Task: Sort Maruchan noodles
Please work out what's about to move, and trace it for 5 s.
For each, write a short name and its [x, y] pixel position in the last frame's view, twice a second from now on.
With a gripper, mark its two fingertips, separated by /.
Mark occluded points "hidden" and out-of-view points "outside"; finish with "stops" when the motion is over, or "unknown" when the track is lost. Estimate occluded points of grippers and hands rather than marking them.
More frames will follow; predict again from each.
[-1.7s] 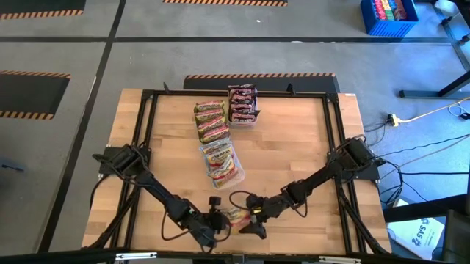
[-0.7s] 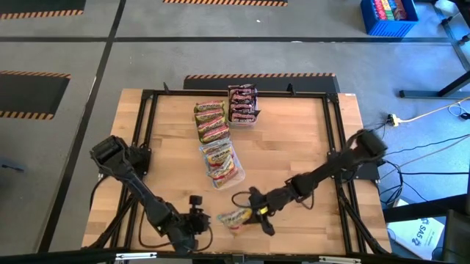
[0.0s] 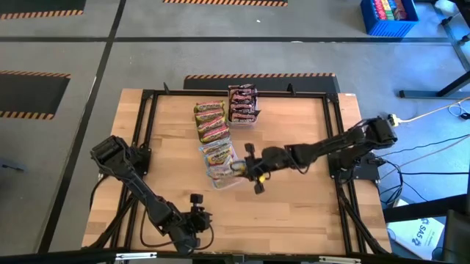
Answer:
yellow and blue Maruchan noodle packet: [226, 171] [225, 173] [225, 176] [224, 178] [227, 180] [225, 183] [225, 182] [227, 182] [228, 182] [223, 181] [217, 182]
robot's left gripper: [212, 216]/[212, 220] [213, 215]/[212, 219] [213, 215]/[212, 219] [213, 215]/[212, 219] [213, 214]/[213, 219] [213, 214]/[213, 218] [213, 214]/[213, 218] [210, 207]/[211, 211] [198, 171]/[200, 174] [197, 164]/[199, 167] [189, 167]/[190, 170]
robot's right gripper: [234, 177]/[233, 171] [228, 178]/[226, 173] [227, 182]/[226, 176] [232, 183]/[229, 171] [233, 183]/[231, 172] [226, 185]/[226, 184] [230, 183]/[230, 182] [252, 172]/[252, 172] [246, 176]/[246, 175] [240, 182]/[240, 181] [237, 184]/[237, 183]

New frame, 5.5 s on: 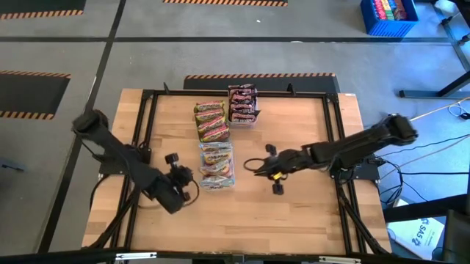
robot's left gripper: [192, 172]/[193, 174] [203, 163]/[203, 163] [197, 148]/[197, 148] [193, 146]/[193, 146] [193, 147]/[193, 147] [193, 148]/[193, 148] [186, 144]/[186, 144] stops
robot's right gripper: [254, 175]/[254, 174] [267, 170]/[266, 169] [281, 161]/[281, 160] [297, 156]/[296, 155] [295, 160]/[295, 159] stops

